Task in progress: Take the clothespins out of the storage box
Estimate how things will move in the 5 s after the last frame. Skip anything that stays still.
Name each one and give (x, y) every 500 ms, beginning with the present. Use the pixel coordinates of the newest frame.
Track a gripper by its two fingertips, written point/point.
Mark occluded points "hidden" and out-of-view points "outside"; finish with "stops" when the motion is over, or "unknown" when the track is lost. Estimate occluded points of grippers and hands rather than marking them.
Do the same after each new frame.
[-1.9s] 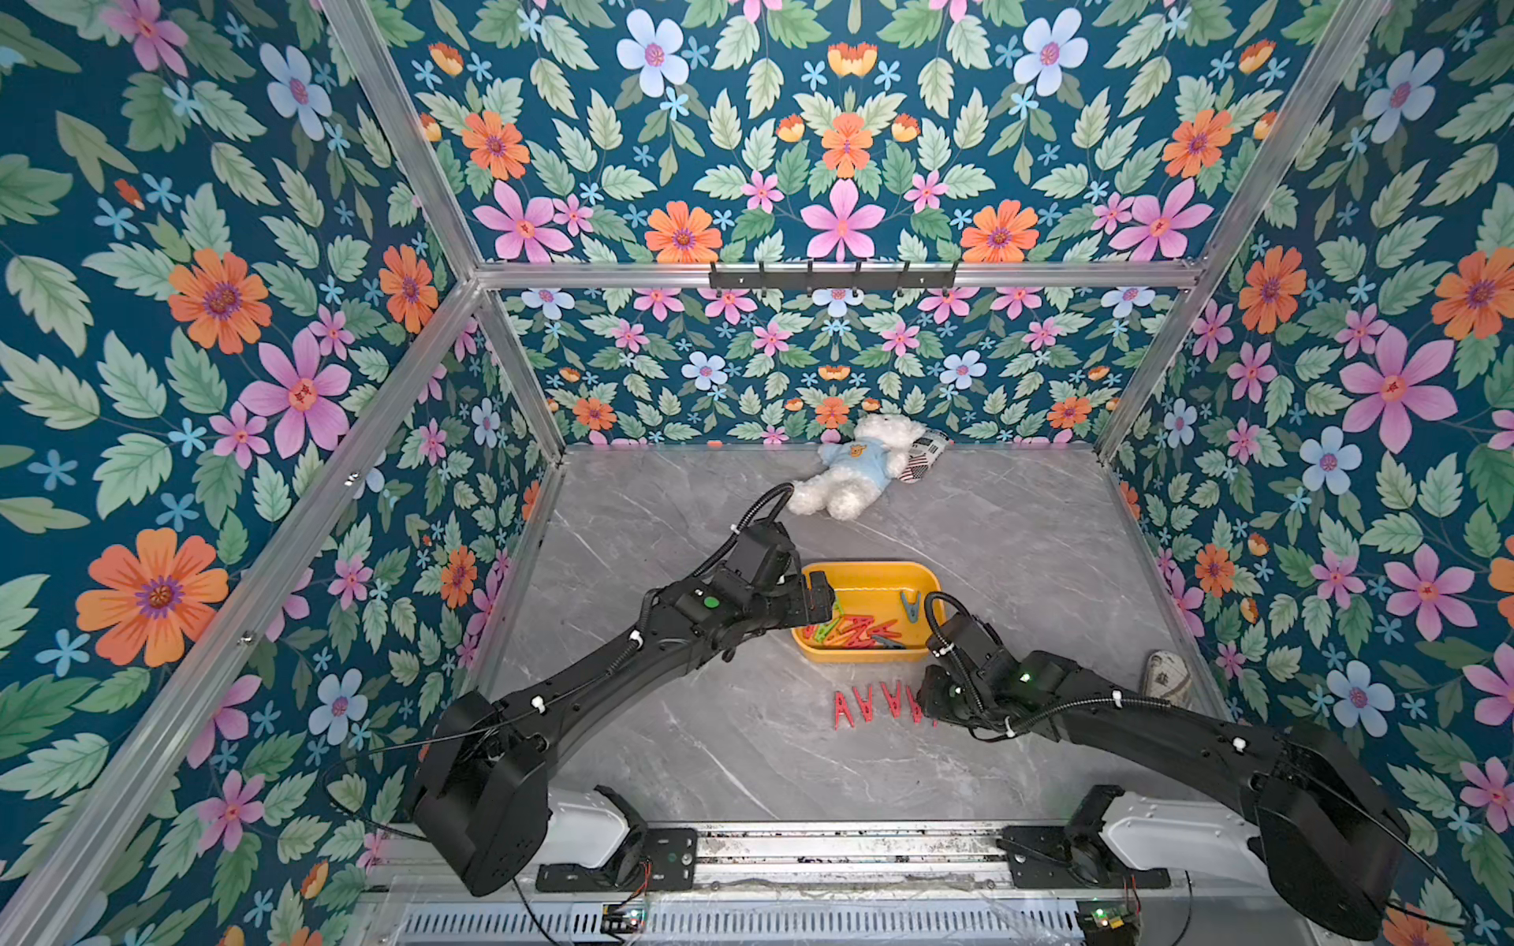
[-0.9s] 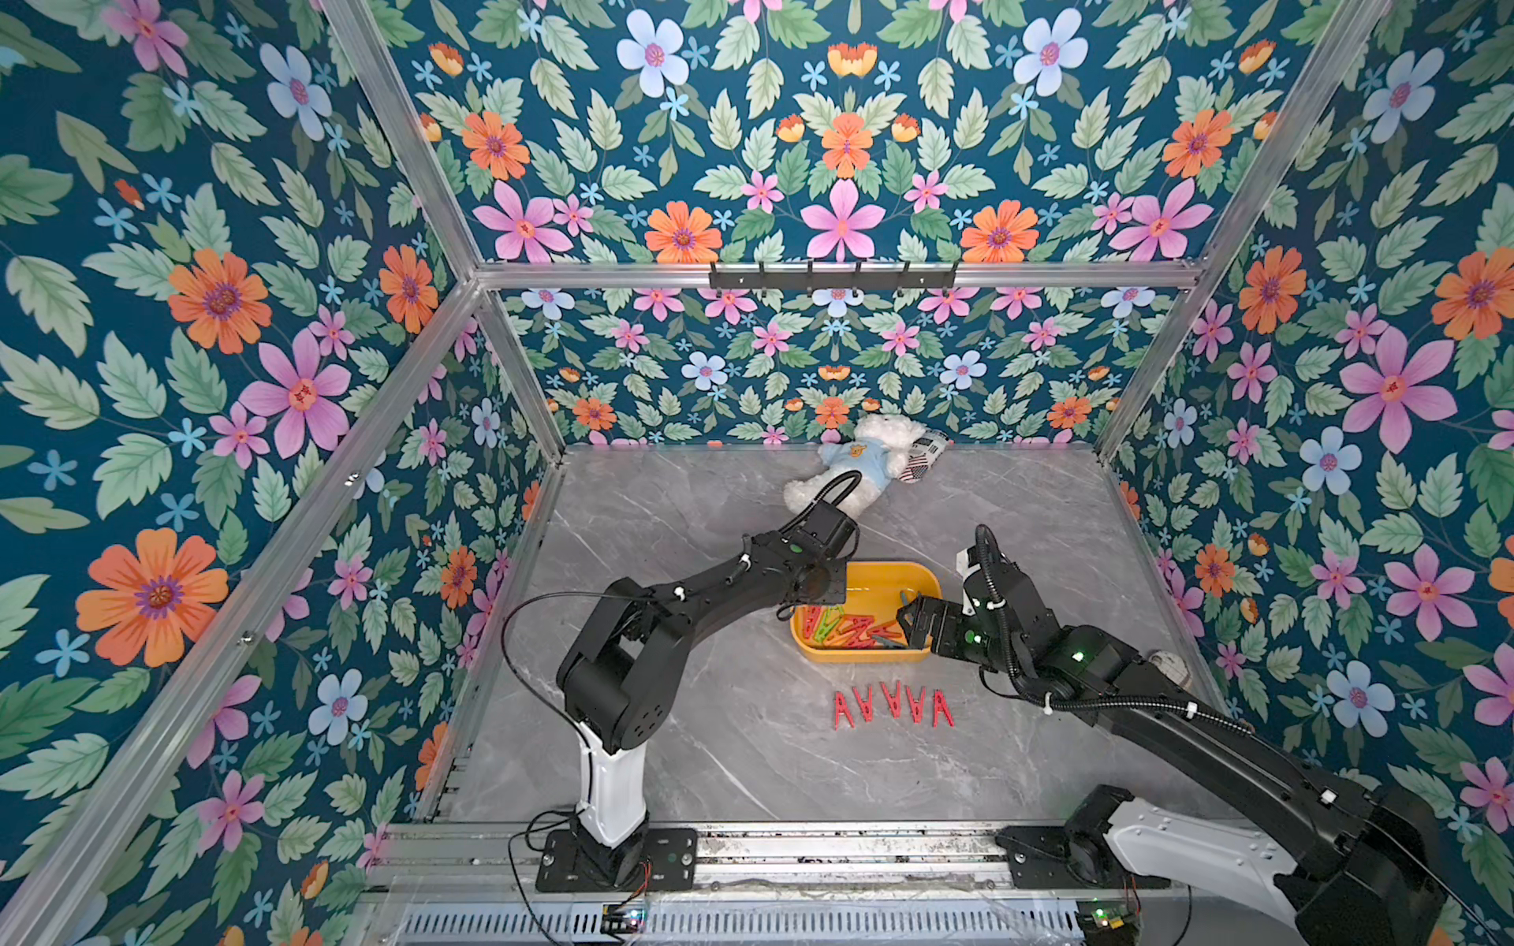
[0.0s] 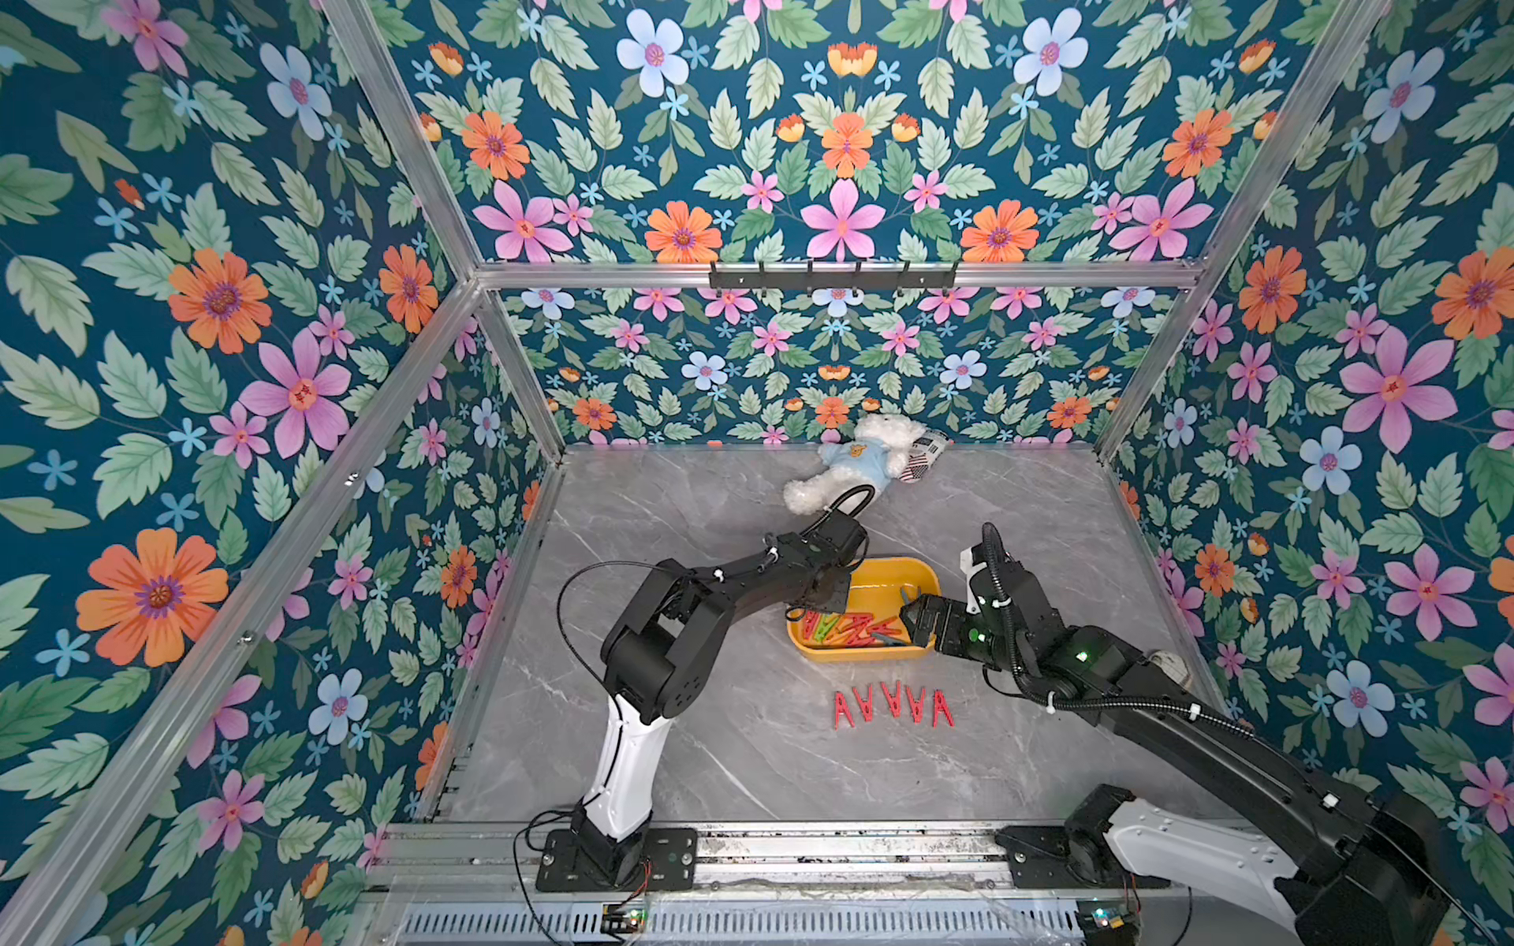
red clothespin: (837, 627) (828, 617) hidden (814, 693) (814, 719) stops
robot's left gripper: (816, 598)/(825, 600) (822, 594)/(823, 595) (820, 592)/(822, 592) (819, 656)/(821, 656) (818, 700)/(820, 700) (822, 703)/(829, 703) (816, 683)/(836, 685) (774, 636)/(835, 631) (752, 609)/(814, 599) stops
robot's right gripper: (900, 612)/(951, 617) (901, 614)/(951, 619) (885, 611)/(932, 614) (870, 614)/(916, 614) (873, 617)/(918, 618) (876, 621)/(922, 622) (873, 615)/(906, 617) (870, 613)/(887, 612) (866, 616)/(882, 614) (870, 609)/(884, 606) (872, 596)/(886, 593)

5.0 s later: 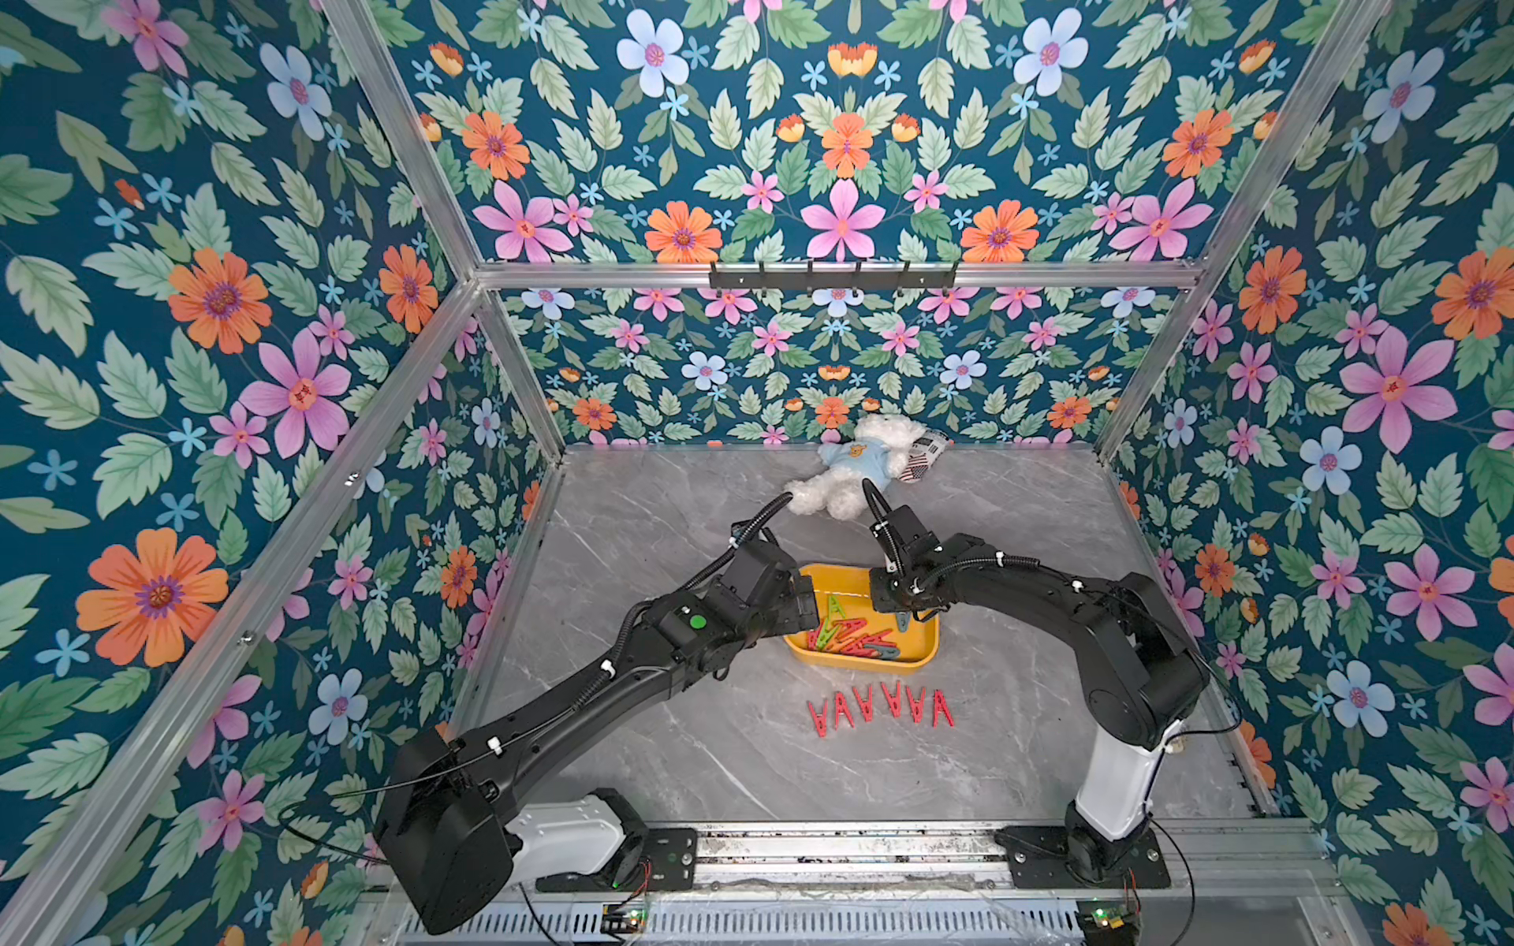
teal clothespin: (901, 620) (901, 620) (900, 618) (913, 622) hidden hidden hidden (964, 707) stops
robot's left gripper: (751, 604)/(812, 595) (753, 606)/(813, 597) (755, 607)/(815, 598) (770, 604)/(829, 600) (794, 602)/(851, 598) (800, 600)/(856, 597) (799, 602)/(854, 598) (800, 602)/(856, 598) (816, 596)/(848, 594) (820, 605)/(836, 604) (824, 610)/(836, 610)
robot's right gripper: (872, 595)/(887, 593) (879, 605)/(891, 603) (885, 595)/(887, 594) (903, 597)/(905, 597) (948, 652)/(950, 652) (953, 684)/(956, 684) (949, 688)/(951, 688) (940, 679)/(954, 679) (924, 627)/(948, 628) (900, 595)/(949, 598) (903, 592)/(953, 596)

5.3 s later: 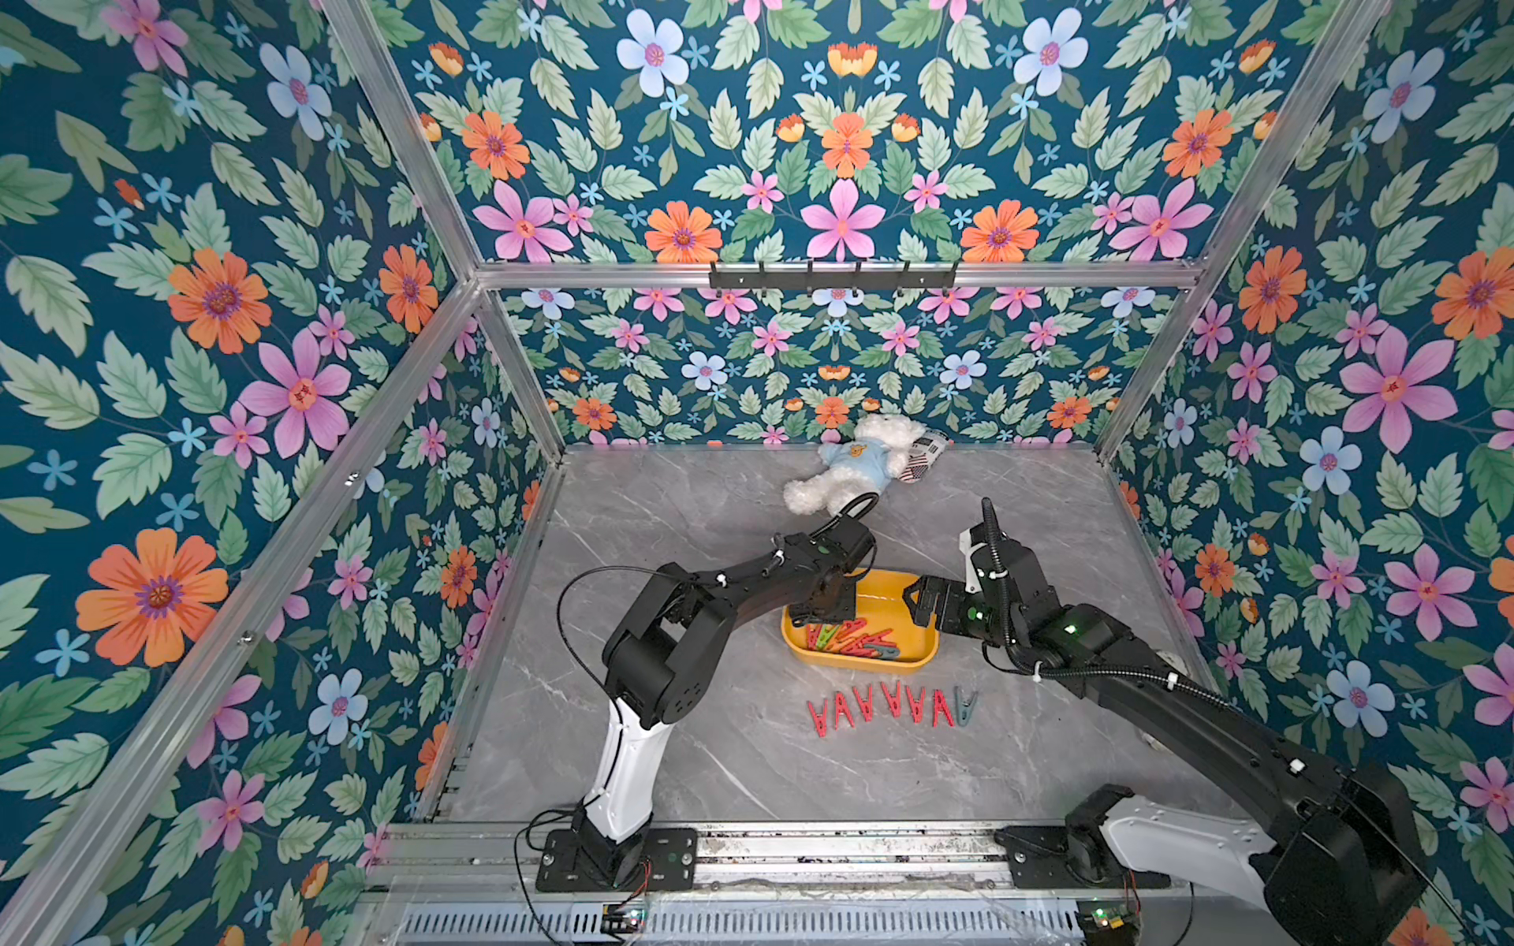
green clothespin: (823, 631) (823, 629) (822, 625) (821, 620) hidden hidden hidden hidden hidden (792, 714) (792, 714)
robot's left gripper: (821, 614)/(832, 614) (823, 608)/(833, 609) (827, 606)/(829, 606) (818, 596)/(820, 596) (787, 645)/(789, 645) (770, 710)/(772, 710) (781, 725)/(784, 725) (781, 722)/(797, 726) (757, 670)/(790, 674) (729, 613)/(789, 609) (729, 597)/(787, 589)
robot's right gripper: (903, 592)/(954, 596) (904, 595)/(955, 598) (903, 596)/(954, 600) (890, 593)/(938, 597) (853, 607)/(899, 606) (842, 612)/(888, 612) (848, 613)/(896, 615) (844, 610)/(891, 612) (851, 604)/(887, 607) (847, 608)/(875, 607) (843, 620)/(870, 616)

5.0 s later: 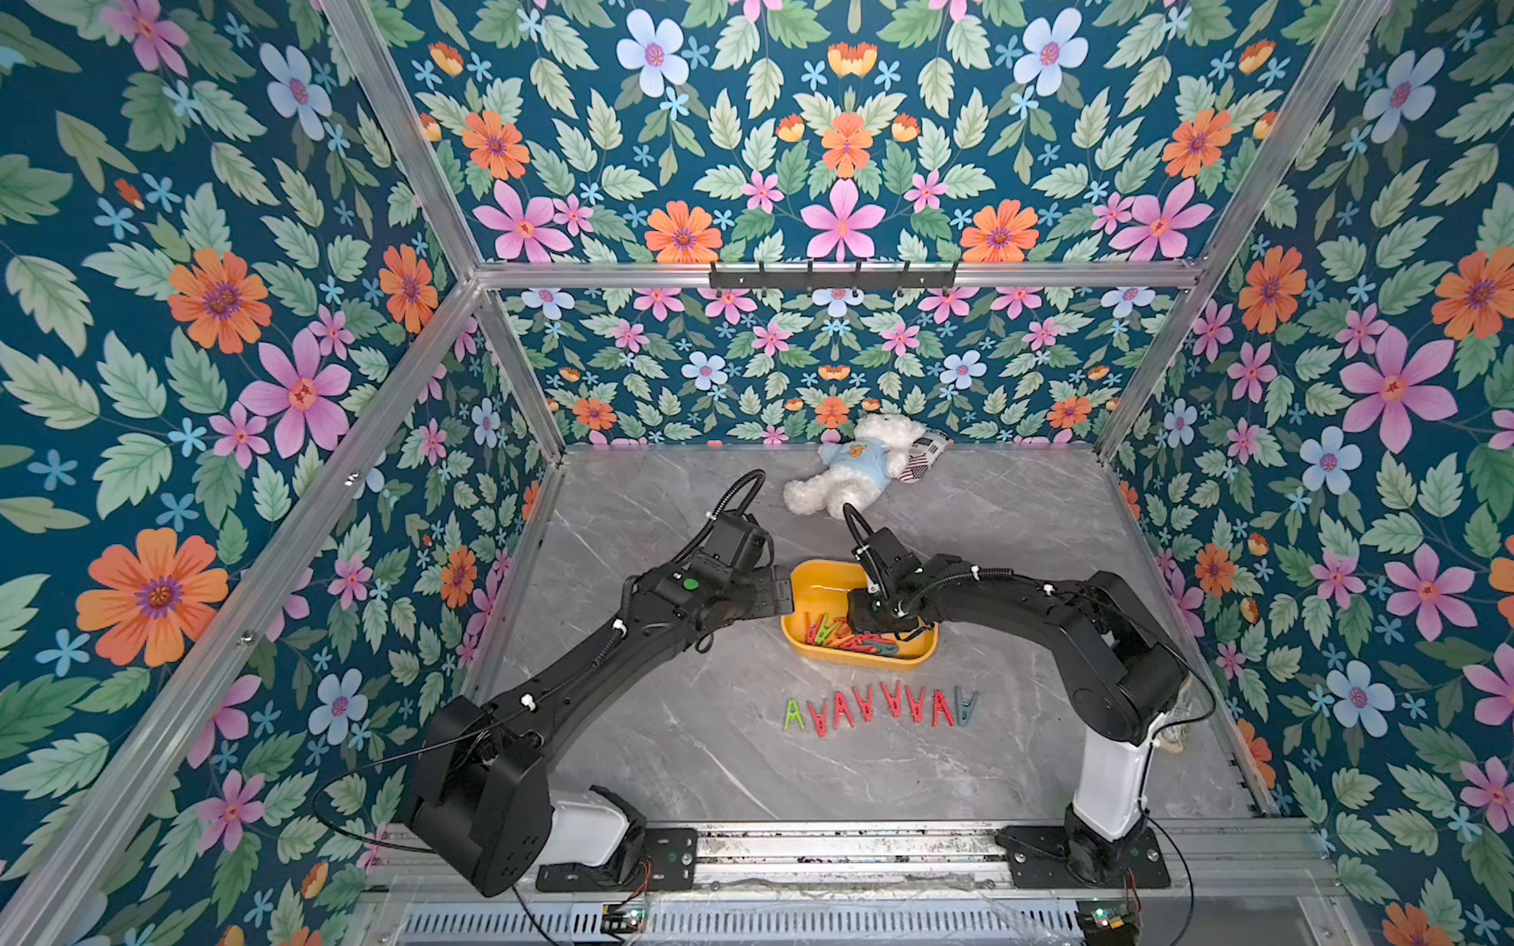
red clothespin: (871, 636) (871, 636) (871, 636) (871, 636) (878, 634) (892, 629) hidden hidden hidden hidden (993, 712)
robot's right gripper: (843, 620)/(870, 616) (855, 602)/(883, 599) (854, 608)/(879, 607) (860, 613)/(870, 613) (870, 608)/(871, 608) (924, 621)/(925, 621) (982, 689)/(983, 690) (989, 718)/(990, 718) (989, 726)/(993, 727) (989, 721)/(997, 723) (973, 675)/(995, 682)

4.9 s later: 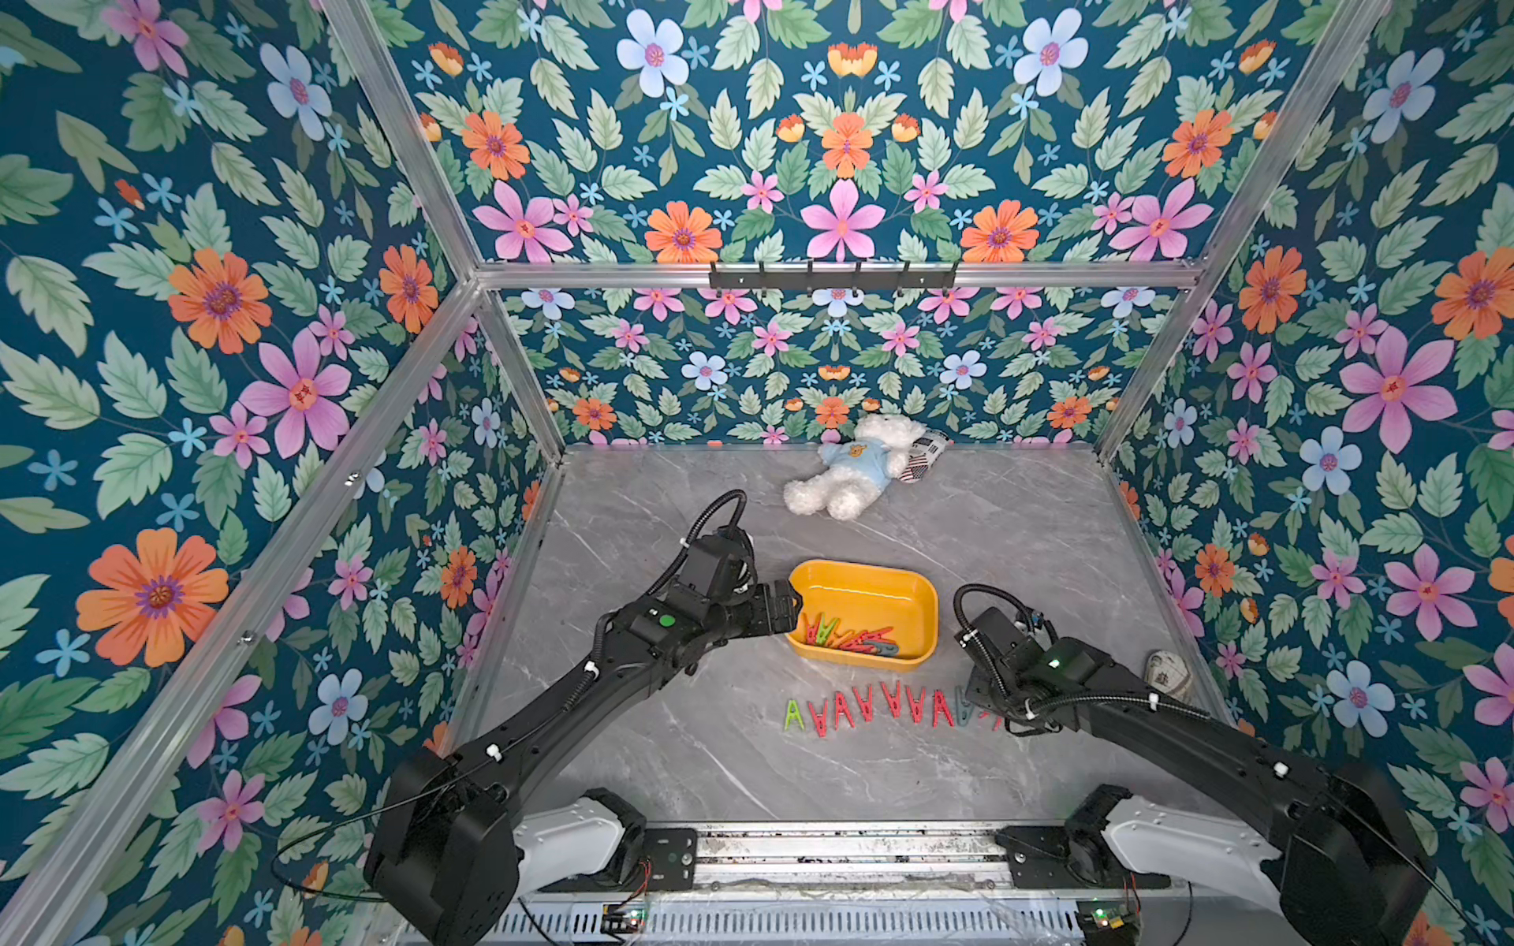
green clothespin: (826, 629) (826, 629) (826, 629) (826, 629) (826, 629) (826, 629) (826, 629) (826, 629) (826, 628) (825, 617) (797, 639)
robot's left gripper: (747, 609)/(801, 601) (773, 597)/(815, 593) (802, 602)/(834, 605) (809, 612)/(829, 615) (813, 615)/(828, 617) (833, 603)/(846, 605) (836, 609)/(850, 611) (822, 611)/(834, 613) (826, 615)/(832, 615) (829, 592)/(831, 592) (796, 599)/(798, 599)
robot's right gripper: (977, 686)/(997, 691) (927, 609)/(966, 616) (906, 584)/(957, 589) (915, 581)/(965, 585) (916, 581)/(966, 585) (918, 581)/(968, 586) (917, 585)/(967, 590) (917, 589)/(966, 594) (916, 588)/(964, 593) (911, 585)/(958, 590) (890, 588)/(934, 589)

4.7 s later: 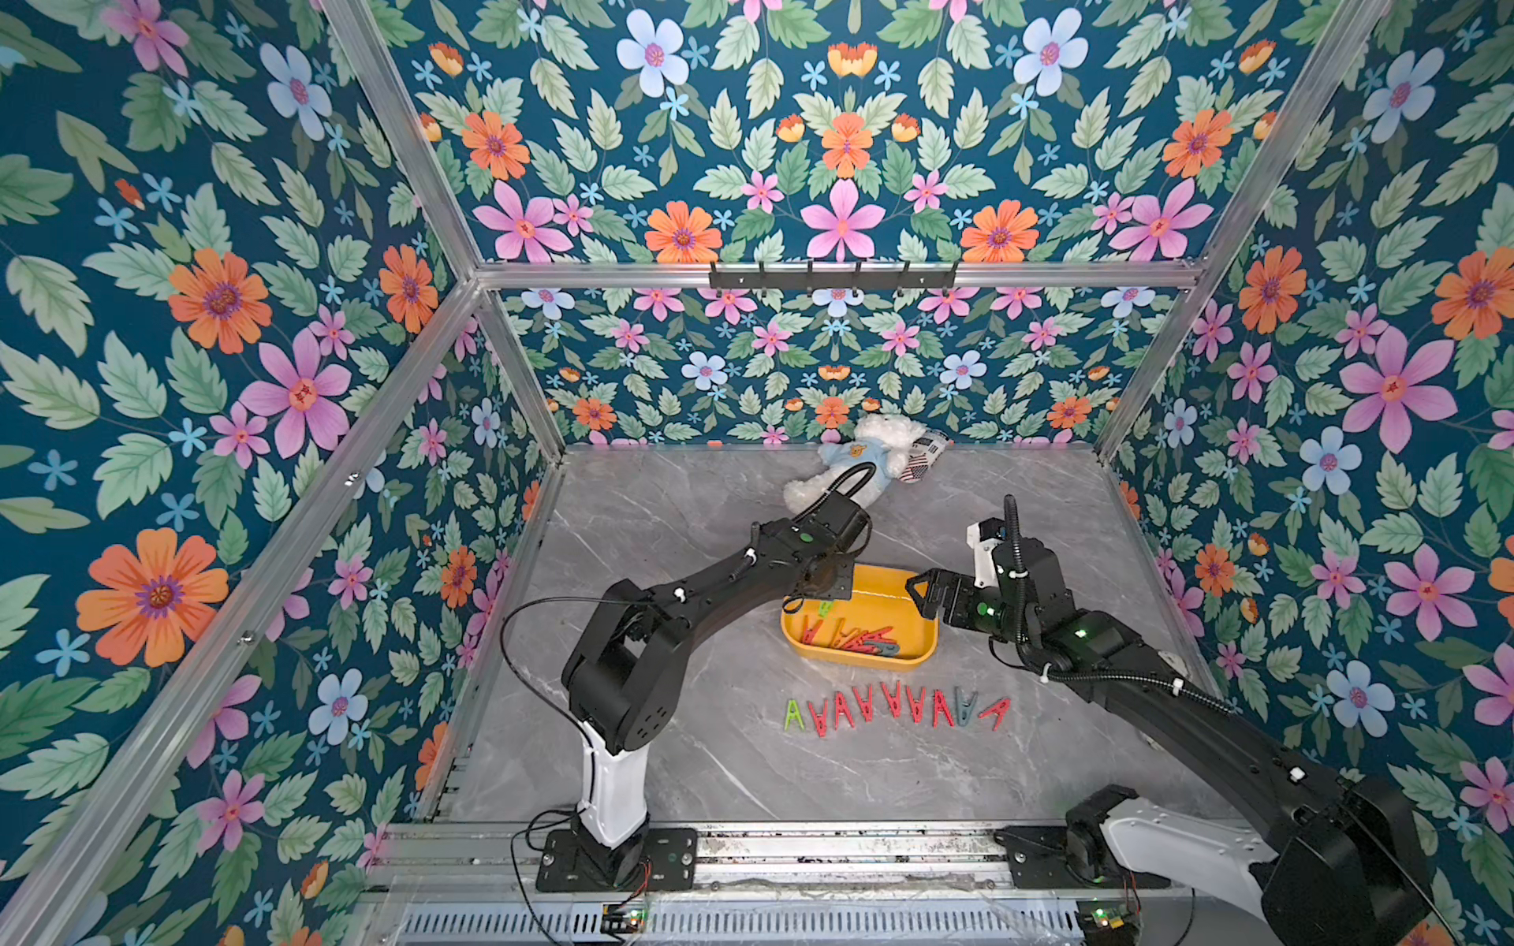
green clothespin: (823, 608) (784, 655) (755, 700) (763, 716) stops
robot's left gripper: (825, 584)/(827, 584) (776, 617)/(778, 616) (749, 676)/(751, 676) (760, 699)/(762, 699) (755, 692)/(775, 689) (754, 636)/(788, 631) (775, 590)/(798, 589) (789, 594)/(794, 594) (795, 583)/(798, 583) (794, 610)/(797, 608) (791, 612)/(794, 610)
robot's right gripper: (906, 582)/(952, 586) (875, 593)/(919, 591) (854, 604)/(897, 600) (857, 611)/(901, 609) (859, 613)/(905, 611) (864, 607)/(911, 606) (866, 602)/(912, 601) (868, 598)/(914, 596) (868, 597)/(914, 594) (875, 588)/(922, 586) (878, 588)/(923, 587)

